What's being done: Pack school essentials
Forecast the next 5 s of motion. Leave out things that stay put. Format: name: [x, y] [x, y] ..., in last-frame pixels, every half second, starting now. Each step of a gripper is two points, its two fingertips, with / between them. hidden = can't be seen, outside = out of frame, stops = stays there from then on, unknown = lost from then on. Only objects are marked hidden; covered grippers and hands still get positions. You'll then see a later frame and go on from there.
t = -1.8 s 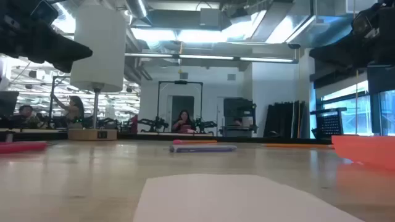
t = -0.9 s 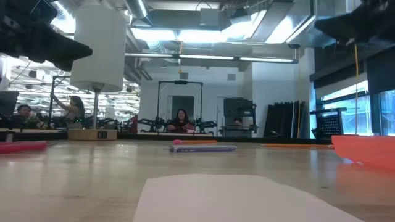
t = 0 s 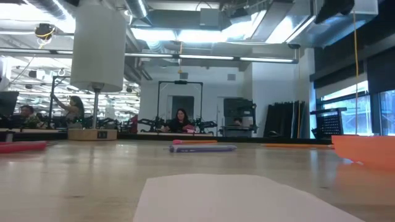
orange pencil: [299, 146] [299, 146] [299, 146] [299, 146] [299, 146] [299, 146] [299, 146] [299, 146] [297, 145] [300, 145] [300, 138]
robot's left gripper: outside [123, 12]/[122, 10] stops
robot's right gripper: [321, 21]/[321, 21] [349, 45]/[349, 45] [334, 58]/[336, 60] [318, 81]/[321, 85] [318, 106]/[322, 106] [331, 129]/[332, 125] [331, 140]/[334, 136] [335, 148]/[335, 144] [335, 149]/[335, 147] stops

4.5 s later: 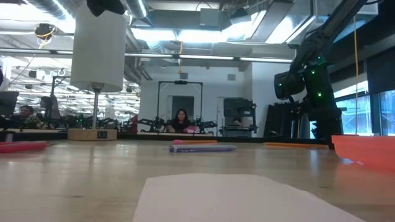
orange pencil: [300, 145] [300, 138] [300, 130] [299, 123] [318, 87] [336, 51] [362, 29] hidden hidden hidden hidden
robot's left gripper: [124, 13]/[123, 10] [124, 13]/[123, 10] [124, 13]/[123, 10] [124, 13]/[123, 10] [123, 12]/[122, 9] [120, 4]/[118, 0] [120, 6]/[119, 3] outside outside stops
robot's right gripper: [335, 149]/[335, 148] [335, 149]/[335, 148] [336, 145]/[336, 145] [339, 124]/[339, 124] [333, 78]/[332, 79] [389, 48]/[384, 51] outside outside outside outside outside

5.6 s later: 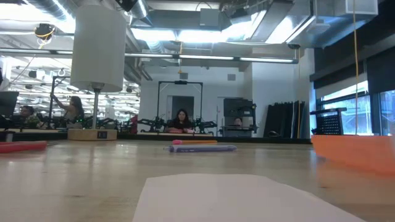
white pencil case with orange lid: [358, 152] [355, 150] [354, 151] [353, 151] [354, 151] [354, 151] [350, 151] [340, 151] [338, 151] [335, 152] [332, 153]
robot's right gripper: outside outside outside outside outside outside outside outside outside [394, 146]/[374, 140] [363, 140]/[350, 135]

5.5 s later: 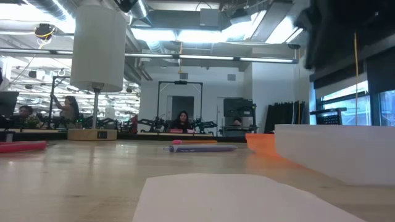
red-handled scissors: [22, 147] [22, 147] [22, 147] [22, 147] [22, 147] [22, 147] [22, 147] [22, 147] [22, 147] [27, 146] [39, 145]
robot's left gripper: outside [144, 28]/[143, 25] [114, 65]/[113, 62] [66, 72]/[67, 70] [31, 82]/[32, 80] [29, 88]/[31, 86] [30, 103]/[35, 101] [37, 130]/[42, 130] [36, 139]/[41, 138] [30, 146]/[35, 146] [24, 155]/[27, 156]
robot's right gripper: [315, 63]/[309, 65] [292, 40]/[289, 44] [301, 39]/[296, 44] [309, 37]/[303, 43] [260, 0]/[256, 10] stops

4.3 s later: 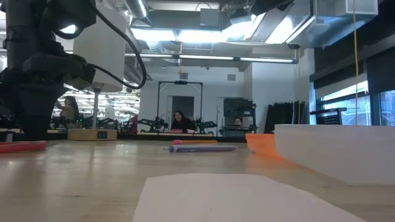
red-handled scissors: [22, 147] [34, 146] [44, 145] [78, 125] [128, 98] [169, 72] [188, 61] [195, 58] [195, 57] [200, 53] [208, 45]
robot's left gripper: [34, 139]/[40, 138] [24, 155]/[29, 157] [27, 155]/[27, 155] [62, 127]/[62, 127] [119, 91]/[119, 91] [147, 74]/[147, 74] [178, 63]/[178, 62] stops
robot's right gripper: [261, 1]/[256, 10] [261, 2]/[256, 10] [262, 1]/[257, 10] [277, 6]/[272, 15] [318, 15]/[315, 18] [368, 53]/[365, 53] outside/[391, 52] outside outside outside outside

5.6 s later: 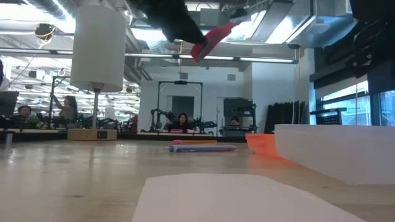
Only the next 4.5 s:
red-handled scissors: [218, 37] [217, 41] [214, 46] [205, 42] [202, 23] [224, 19] [239, 47] [264, 82] [276, 97] [283, 104]
white pencil case with orange lid: [330, 153] [326, 153] [317, 154] [301, 152] [297, 151] stops
robot's left gripper: [205, 43]/[205, 43] [201, 50]/[201, 50] [198, 53]/[198, 52] [191, 50]/[191, 50] [185, 34]/[185, 34] [209, 20]/[209, 20] [216, 47]/[216, 46] [238, 89]/[238, 88] [245, 106]/[245, 105] [248, 116]/[248, 115]
robot's right gripper: outside outside outside [360, 148]/[365, 148] [338, 106]/[341, 106] [345, 50]/[346, 51] outside/[355, 5] outside stops

